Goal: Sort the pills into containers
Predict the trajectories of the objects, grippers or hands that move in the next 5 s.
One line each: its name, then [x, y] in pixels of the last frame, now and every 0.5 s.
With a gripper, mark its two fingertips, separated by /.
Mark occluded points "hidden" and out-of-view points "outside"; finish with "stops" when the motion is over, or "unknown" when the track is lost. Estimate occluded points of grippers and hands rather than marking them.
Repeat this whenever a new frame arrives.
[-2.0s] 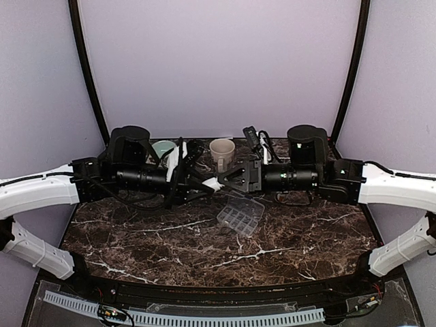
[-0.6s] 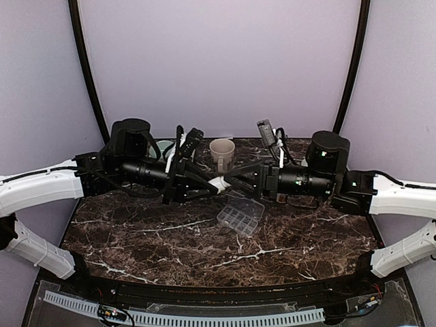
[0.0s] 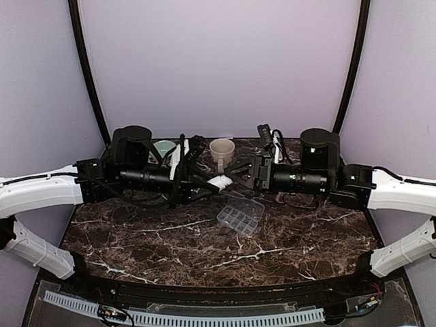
white pill bottle: [219, 183] [219, 182] [220, 183] [220, 184] [220, 184] [219, 185] [220, 186] [222, 191] stops
robot's left gripper: [216, 183]/[217, 190] [216, 182]/[218, 189] [217, 182]/[219, 189] [217, 183]/[219, 190] [216, 184]/[219, 191] [216, 184]/[218, 192] [216, 184]/[218, 191] [220, 191]/[221, 199] [222, 194]/[222, 201] stops
robot's right gripper: [225, 172]/[235, 177] [221, 177]/[231, 183] [219, 177]/[227, 184] [218, 178]/[226, 184] [220, 177]/[228, 184] [222, 177]/[229, 182] [222, 178]/[226, 180] [229, 187]/[231, 184] [231, 189]/[233, 186] [230, 189]/[232, 185] [229, 187]/[232, 181]

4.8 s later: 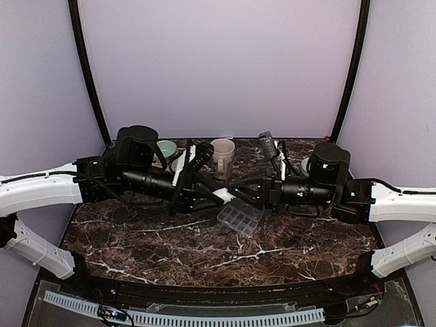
white pill bottle: [224, 194] [224, 193] [222, 189] [219, 185] [219, 186] [218, 189] [220, 191] stops
robot's left gripper: [221, 195]/[222, 202] [221, 194]/[222, 201] [218, 190]/[219, 197] [215, 185]/[217, 193] [216, 186]/[218, 193] [215, 188]/[217, 195] [218, 193]/[219, 200] stops
robot's right gripper: [229, 188]/[232, 183] [228, 185]/[233, 180] [229, 168]/[238, 171] [225, 180]/[236, 185] [224, 180]/[232, 184] [224, 184]/[228, 185] [231, 189]/[232, 186] stops

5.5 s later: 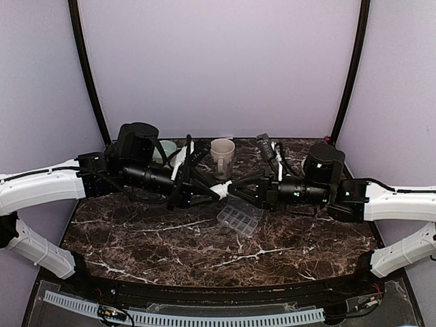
robot's right gripper: [229, 187]/[231, 184] [227, 186]/[230, 181] [227, 186]/[230, 181] [226, 183]/[231, 178] [226, 164]/[233, 165] [227, 170]/[237, 176] [225, 176]/[235, 183] [221, 183]/[229, 188] [221, 184]/[225, 186] [225, 190]/[227, 188] [226, 190]/[228, 187]

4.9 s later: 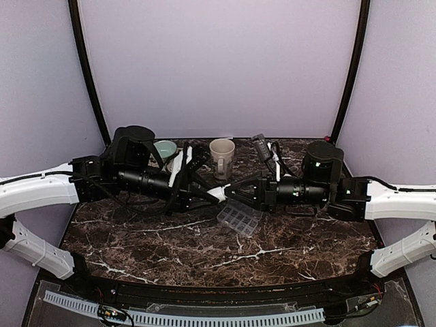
robot's left gripper: [217, 194]/[217, 201] [217, 195]/[217, 202] [218, 196]/[218, 203] [218, 196]/[218, 203] [218, 196]/[218, 203] [218, 195]/[218, 202] [218, 194]/[218, 201] [217, 194]/[218, 201] [216, 191]/[216, 198] [217, 185]/[216, 190] [221, 190]/[219, 195]
robot's right gripper: [226, 190]/[228, 188] [226, 191]/[228, 187] [228, 192]/[229, 188] [228, 192]/[230, 186] [228, 190]/[231, 184] [228, 188]/[229, 185] [225, 189]/[227, 185] [225, 189]/[226, 185] [222, 186]/[223, 181] [225, 177]/[225, 171] [229, 183]/[229, 175]

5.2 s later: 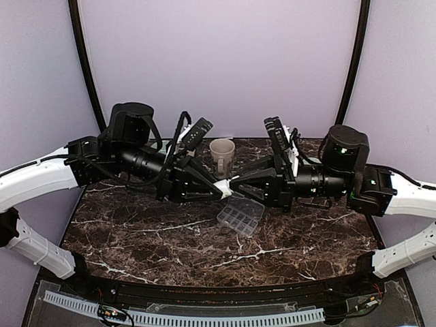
white pill bottle: [224, 187] [226, 186] [223, 193] [218, 203] [216, 212] [224, 220] [228, 224] [233, 220] stops
robot's left gripper: [222, 191]/[220, 196] [223, 189]/[222, 194] [223, 187]/[222, 193] [216, 203]/[216, 210] [214, 211]/[216, 218] [223, 221]/[224, 226] [226, 224]/[229, 229] [231, 219]/[233, 224] [232, 219]/[235, 224] stops
robot's right gripper: [231, 183]/[232, 175] [235, 181]/[237, 174] [242, 173]/[244, 167] [250, 161]/[255, 157] [255, 168]/[261, 165] [261, 174]/[267, 172] [266, 176]/[273, 175] [269, 176]/[275, 174] [272, 175]/[278, 173] stops

